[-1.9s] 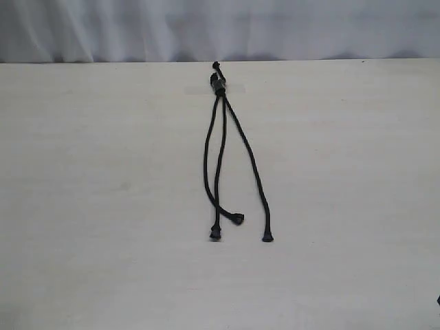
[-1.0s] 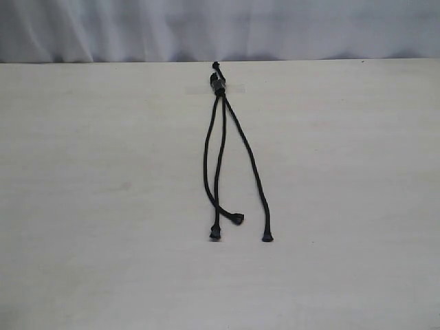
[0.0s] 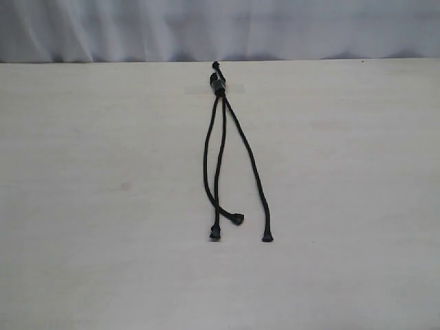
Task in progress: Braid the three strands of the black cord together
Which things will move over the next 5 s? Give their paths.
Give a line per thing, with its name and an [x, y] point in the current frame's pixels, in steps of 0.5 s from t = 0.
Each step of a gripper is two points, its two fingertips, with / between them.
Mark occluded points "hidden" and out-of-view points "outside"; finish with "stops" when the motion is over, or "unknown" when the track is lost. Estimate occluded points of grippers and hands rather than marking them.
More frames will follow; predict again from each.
black three-strand cord: [230, 157] [230, 157] [230, 157] [230, 157] [230, 157] [230, 157] [231, 157] [232, 157] [233, 156] [225, 154] [219, 153]
robot's left gripper: outside outside outside [27, 184]/[27, 184] [95, 185]/[95, 185] [79, 199]/[79, 199] [81, 193]/[81, 193] [80, 193]/[80, 193] [80, 192]/[80, 192] [79, 193]/[79, 193] [77, 195]/[77, 195]
robot's right gripper: outside [409, 147]/[412, 147] [402, 141]/[405, 142] [385, 136]/[388, 137] [257, 150]/[260, 149] [218, 188]/[233, 181] [217, 194]/[223, 191] [186, 169]/[194, 167] [219, 194]/[231, 189] [161, 156]/[168, 155] [207, 191]/[234, 177]

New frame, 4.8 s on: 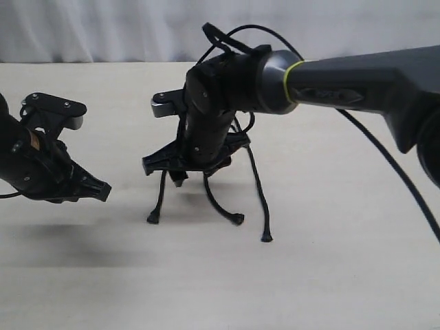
black three-strand cord: [219, 153] [219, 153] [219, 153] [223, 153] [229, 153] [234, 153] [233, 152] [220, 149] [216, 149] [225, 151] [235, 151]
robot's left gripper: [77, 195]/[78, 195] [76, 198]/[76, 198] [77, 199]/[77, 199] [77, 199]/[77, 199] [118, 217]/[118, 217] [189, 186]/[203, 195] [252, 220]/[273, 233] [188, 156]/[188, 157] [156, 186]/[157, 186] [200, 197]/[218, 205] [113, 119]/[150, 129]
robot's right gripper: [173, 182]/[203, 174] [226, 208]/[240, 198] [202, 201]/[228, 186] [226, 200]/[228, 199] [293, 192]/[301, 191] [308, 152]/[332, 157] [352, 170]/[377, 177] [317, 155]/[339, 162] [263, 160]/[287, 163] [259, 170]/[282, 173] [221, 198]/[245, 194]

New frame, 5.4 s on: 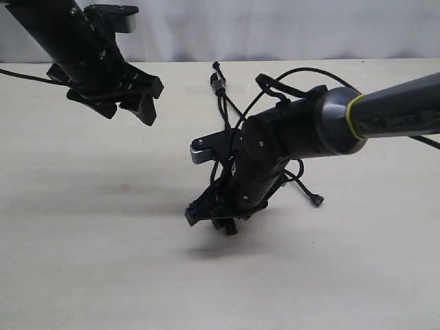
black three-strand cord: [237, 151] [241, 147] [243, 146] [234, 150] [226, 154] stops
robot's left gripper: [117, 114]/[153, 121] [118, 113]/[154, 119] [116, 117]/[152, 124] [120, 116]/[152, 122] [177, 198]/[178, 198] [198, 208]/[198, 208] [85, 143]/[91, 144] outside outside outside outside
robot's right gripper: [213, 225]/[236, 215] [264, 179]/[266, 177] [281, 157]/[282, 155] [281, 176]/[282, 175] [253, 211]/[255, 210] [242, 225]/[250, 223] [325, 170]/[329, 170] [418, 160]/[421, 160] outside outside outside

